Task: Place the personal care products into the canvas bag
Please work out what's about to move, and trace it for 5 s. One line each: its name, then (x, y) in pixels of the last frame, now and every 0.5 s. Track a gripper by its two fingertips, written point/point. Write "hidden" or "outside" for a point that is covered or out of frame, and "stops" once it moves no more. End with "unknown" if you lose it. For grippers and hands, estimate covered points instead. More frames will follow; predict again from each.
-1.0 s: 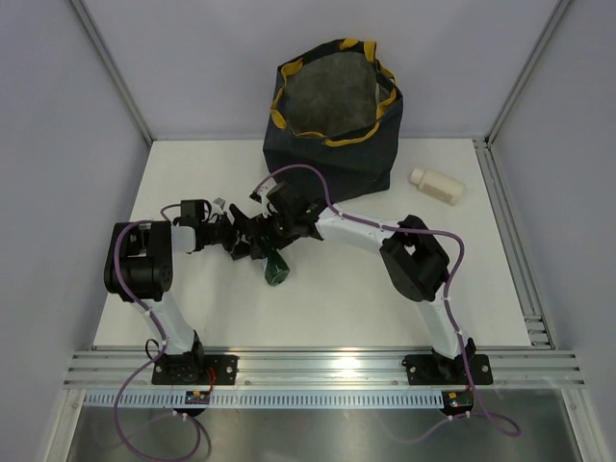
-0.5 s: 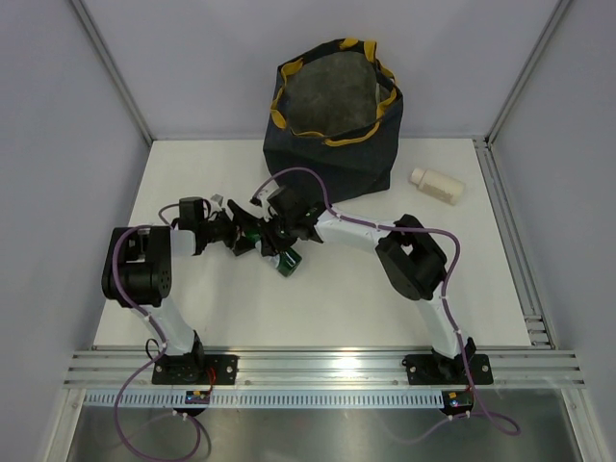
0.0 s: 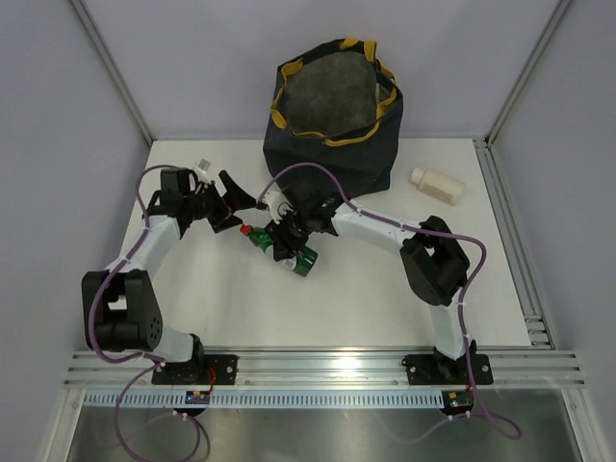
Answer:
green bottle with red cap: (282, 250) (303, 180) (322, 98) (330, 112) hidden hidden hidden hidden hidden hidden hidden
cream white bottle: (438, 186) (438, 186) (438, 186) (438, 186) (438, 186) (438, 186) (438, 186) (437, 185) (437, 184) (432, 192) (421, 205)
robot's left gripper: (242, 220)/(259, 203) (209, 211)/(235, 206) (213, 216)/(240, 220) (211, 215)/(239, 223) (213, 216)/(240, 222) (215, 218)/(242, 223) (216, 219)/(243, 224) (220, 221)/(245, 226) (227, 219)/(251, 227) (290, 232)/(306, 234) (348, 237)/(365, 228)
robot's right gripper: (276, 258)/(282, 249) (279, 204)/(283, 190) (318, 78)/(331, 68) (322, 132)/(332, 128) (313, 117)/(337, 103) (417, 107)/(446, 84) (438, 188)/(456, 169) (440, 188)/(453, 166) (437, 201)/(448, 182) (434, 206)/(446, 192) (416, 224)/(427, 216)

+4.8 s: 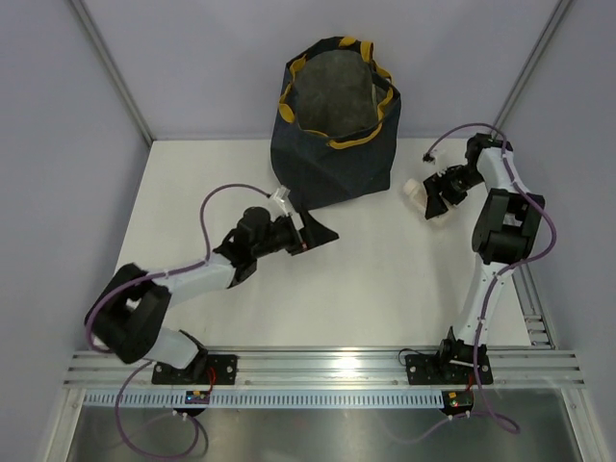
cream white bottle: (427, 201) (415, 209) (388, 154) (355, 76) (328, 112) hidden hidden hidden hidden hidden hidden
robot's left gripper: (321, 241)/(338, 234) (359, 238)/(377, 228) (340, 243)/(360, 248) (315, 248)/(337, 260) (296, 252)/(320, 263) (279, 249)/(306, 261) (262, 247)/(292, 259) (245, 240)/(279, 249) (238, 241)/(273, 248) (235, 242)/(269, 246) (231, 241)/(266, 245)
robot's right gripper: (426, 217)/(438, 208) (407, 234)/(415, 230) (393, 188)/(404, 180) (341, 93)/(362, 90) (316, 132)/(339, 129) (314, 142)/(340, 134) (366, 98)/(399, 83) (427, 202)/(465, 200) (441, 221)/(480, 223) (448, 215)/(489, 220) (447, 213)/(486, 218)

